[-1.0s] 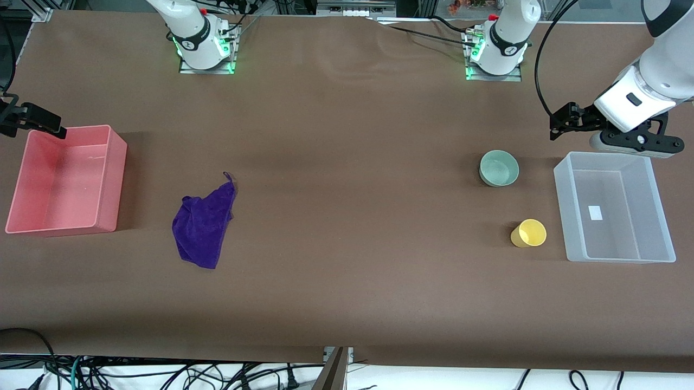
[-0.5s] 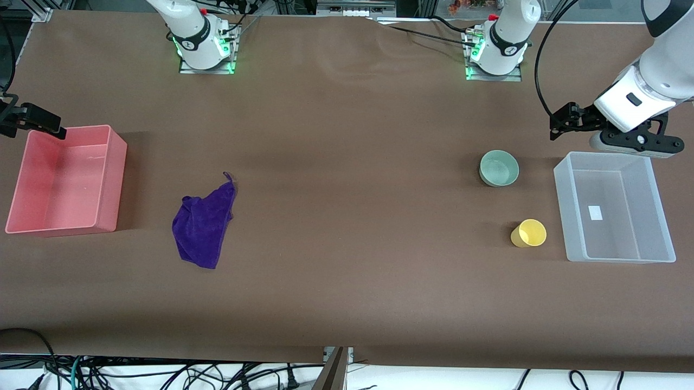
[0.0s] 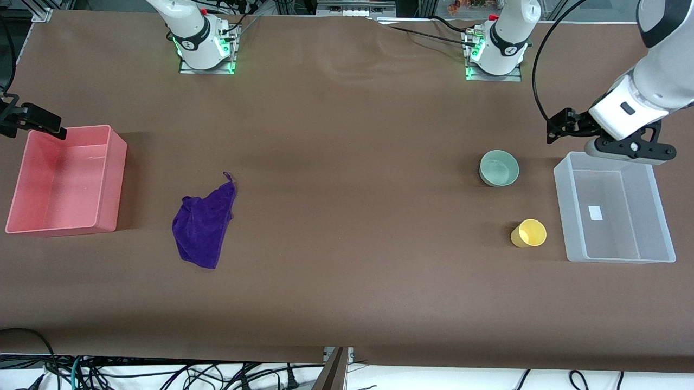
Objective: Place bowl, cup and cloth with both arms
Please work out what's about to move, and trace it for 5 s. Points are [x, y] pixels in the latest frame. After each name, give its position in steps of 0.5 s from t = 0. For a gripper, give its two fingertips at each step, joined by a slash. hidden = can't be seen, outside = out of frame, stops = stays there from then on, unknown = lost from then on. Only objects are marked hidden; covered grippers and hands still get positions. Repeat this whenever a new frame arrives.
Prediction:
green bowl: [499, 168] [499, 168] [499, 168] [499, 169] [499, 170] [513, 171] [568, 174] [604, 186] [602, 198] stops
purple cloth: [204, 223] [204, 223] [204, 223] [204, 223] [204, 223] [204, 224] [198, 224] [141, 210] [38, 162] [61, 167] [86, 175]
robot's left gripper: [551, 139]/[592, 145] [527, 144]/[563, 149] [503, 162]/[533, 169] [505, 172]/[531, 182] [508, 176]/[518, 182] [522, 180]/[523, 181] [593, 186]/[594, 187] [623, 199]/[624, 200] [619, 200]/[632, 211] [586, 210]/[612, 237] [545, 235]/[569, 260]
robot's right gripper: [17, 133]/[63, 135] [32, 139]/[76, 140] [82, 171]/[119, 170] [150, 190]/[180, 190] [169, 204]/[197, 204] [185, 215]/[210, 214] [197, 221]/[200, 221] [121, 205]/[123, 205] [12, 155]/[14, 154] [44, 163]/[46, 163] [48, 167]/[62, 163]

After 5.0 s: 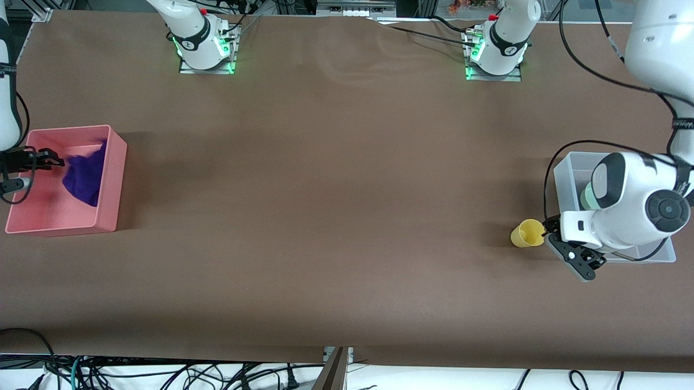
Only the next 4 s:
yellow cup: [528, 233] [527, 233] [558, 217] [590, 201] [613, 189] [608, 191] stops
robot's left gripper: [546, 234]/[570, 260] [533, 237]/[549, 255] [537, 243]/[538, 244] [577, 219]/[578, 220] [623, 199]/[624, 200] [615, 197]/[616, 198] [621, 193]/[634, 209] [611, 173]/[642, 197] [590, 136]/[632, 151]
robot's right gripper: [51, 166]/[62, 163] [17, 174]/[53, 167] [52, 163]/[92, 159] [42, 148]/[86, 145] [35, 141]/[79, 141] [39, 137]/[82, 138] stops

